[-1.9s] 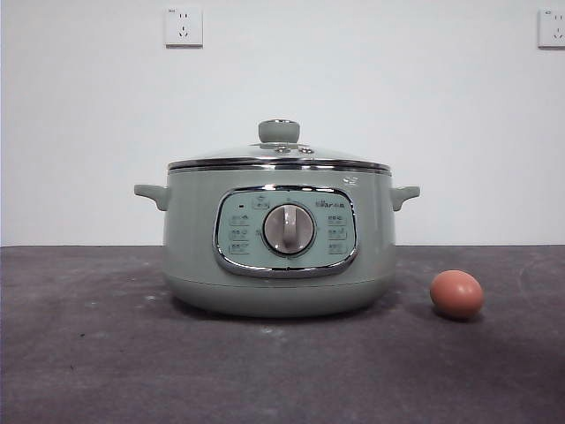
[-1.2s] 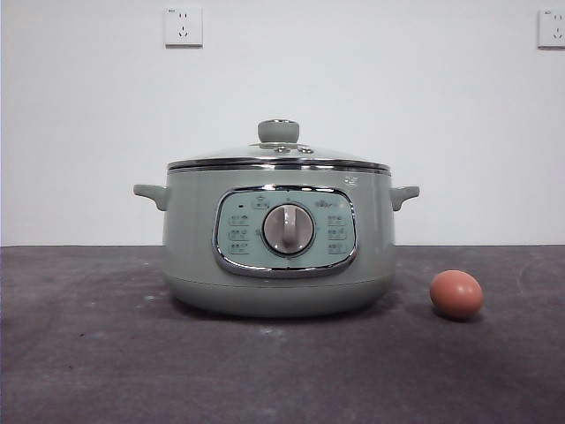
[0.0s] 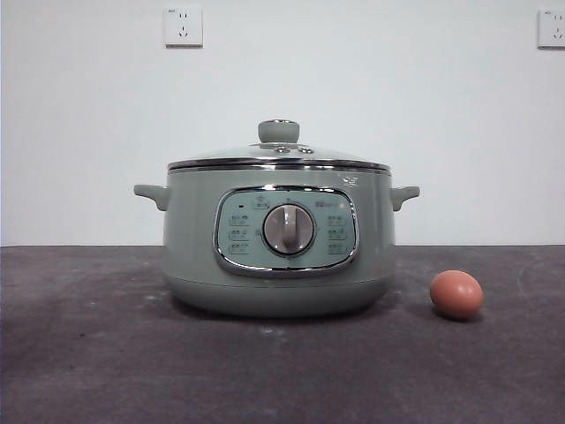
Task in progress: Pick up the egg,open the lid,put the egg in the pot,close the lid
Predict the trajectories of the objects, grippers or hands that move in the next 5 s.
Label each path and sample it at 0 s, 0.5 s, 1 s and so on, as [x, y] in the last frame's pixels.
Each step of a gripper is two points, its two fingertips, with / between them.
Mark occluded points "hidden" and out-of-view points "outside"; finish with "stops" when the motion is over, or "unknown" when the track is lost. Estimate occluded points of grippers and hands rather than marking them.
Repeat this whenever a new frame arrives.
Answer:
brown egg: [456, 294] [456, 294] [456, 294] [456, 294] [457, 294] [464, 267] [499, 132] [530, 70] [544, 44] stops
left gripper: outside outside outside outside outside outside outside [231, 94]/[289, 69] [244, 121]/[302, 101] [257, 143]/[313, 132] [262, 141]/[306, 134]
right gripper: outside outside [463, 170]/[547, 199] [429, 259]/[511, 272] [417, 285]/[490, 292] [436, 269]/[486, 267] [468, 131]/[523, 132] [501, 69]/[552, 72] [515, 42]/[563, 46] stops

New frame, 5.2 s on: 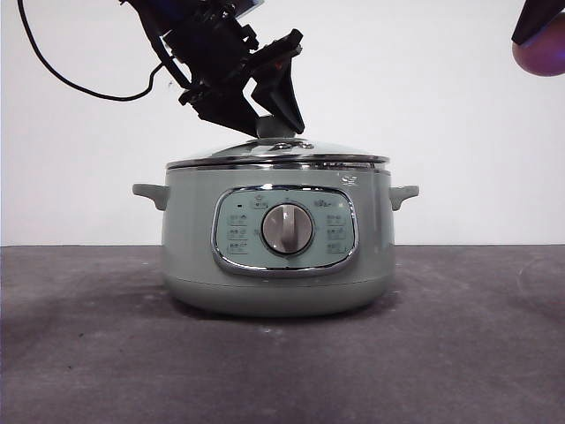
brown egg: [544, 44] [502, 39] [363, 64] hidden hidden hidden hidden hidden hidden hidden hidden
glass pot lid with green knob: [277, 148] [254, 84] hidden hidden hidden hidden [225, 69] [259, 123] [272, 144] [273, 148] [273, 148]
left gripper: [264, 139]/[301, 132] [240, 59]/[278, 51] outside outside outside outside outside [252, 114]/[291, 108] [259, 132]/[297, 125] [262, 138]/[300, 133] [263, 138]/[300, 133]
right gripper: [515, 42]/[563, 46] [472, 36]/[531, 45] [326, 90]/[368, 102] [264, 216]/[311, 222] [288, 143]/[344, 149] [336, 16]/[392, 22] outside outside outside outside outside

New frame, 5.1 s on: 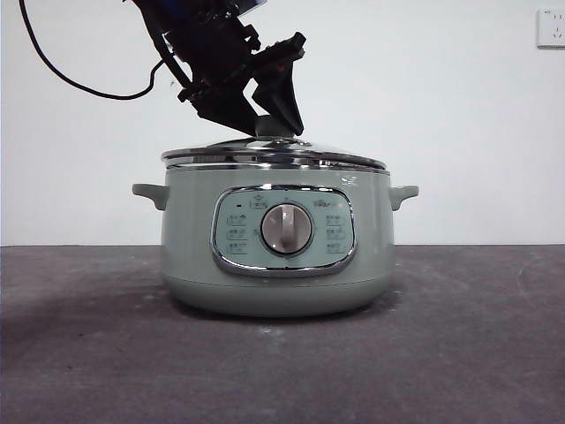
left gripper: [263, 138]/[300, 133] [265, 137]/[302, 132] [267, 143]/[305, 138] [262, 136]/[307, 128] [251, 120]/[311, 105] outside outside outside outside outside outside

